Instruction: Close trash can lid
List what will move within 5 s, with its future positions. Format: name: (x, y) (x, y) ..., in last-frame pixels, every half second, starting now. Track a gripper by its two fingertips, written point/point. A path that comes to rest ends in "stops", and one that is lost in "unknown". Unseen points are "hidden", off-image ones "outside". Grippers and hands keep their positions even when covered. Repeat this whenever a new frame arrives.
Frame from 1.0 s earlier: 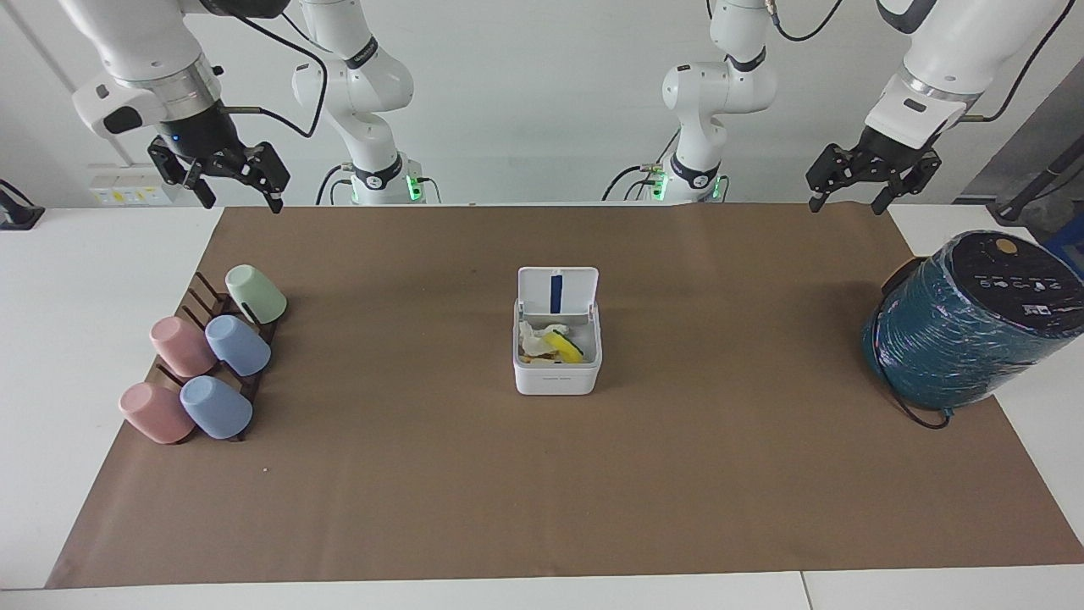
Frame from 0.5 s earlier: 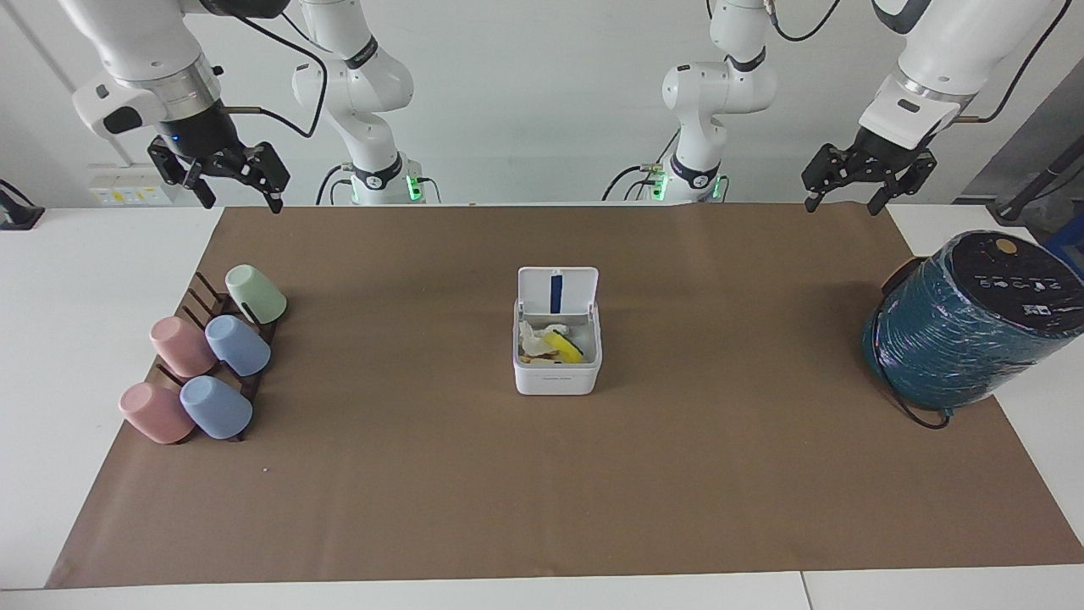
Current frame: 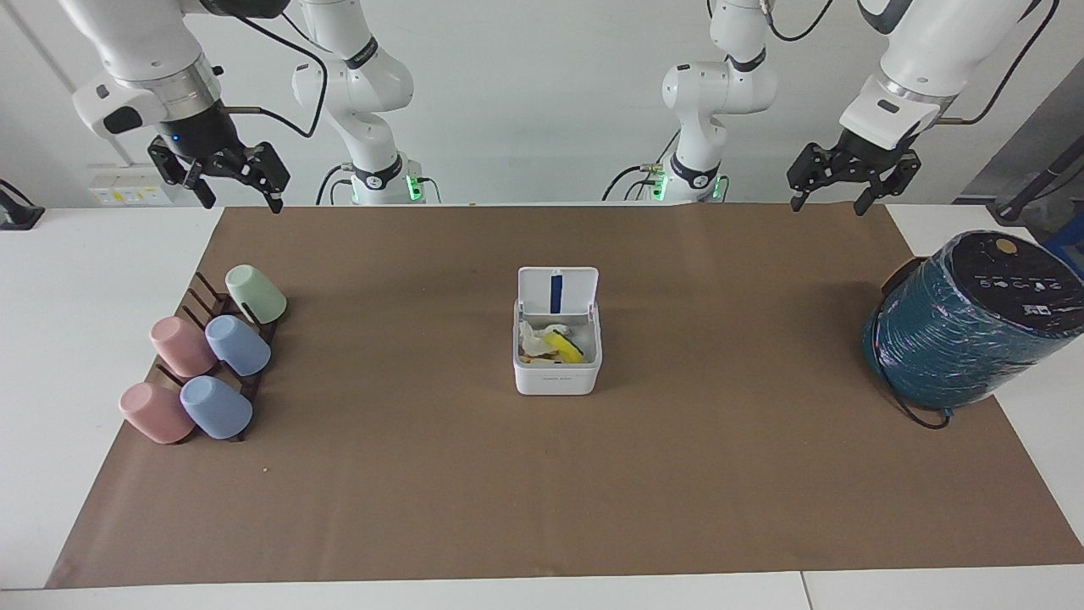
white trash can lid: (557, 290) (557, 290) (557, 290) (557, 290) (557, 294) (556, 303) (556, 320) (556, 330) stops
robot's left gripper: (798, 207)/(857, 210) (697, 212)/(755, 220) (634, 213)/(650, 217) (581, 225)/(582, 225) (556, 268)/(557, 268) (564, 300)/(565, 300) (555, 332)/(555, 332) (553, 362)/(553, 362) (572, 339)/(573, 340) (607, 296)/(622, 298) (688, 280)/(740, 287)

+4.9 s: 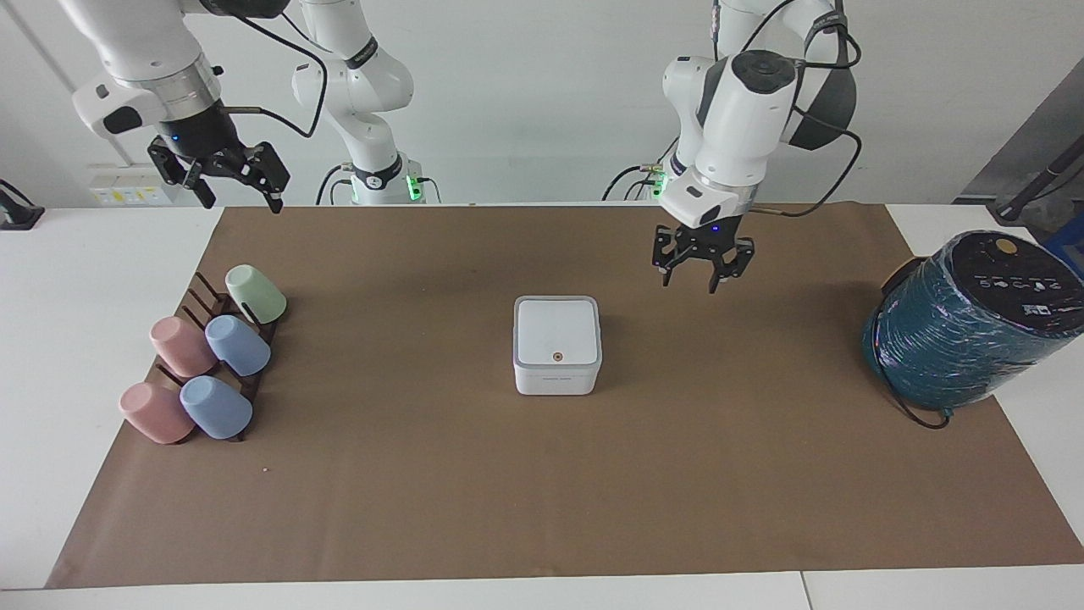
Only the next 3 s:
robot's left gripper: (669, 284)/(710, 290) (757, 271)/(812, 272) (813, 232)/(872, 233) (831, 218)/(892, 221) (829, 205)/(888, 209) stops

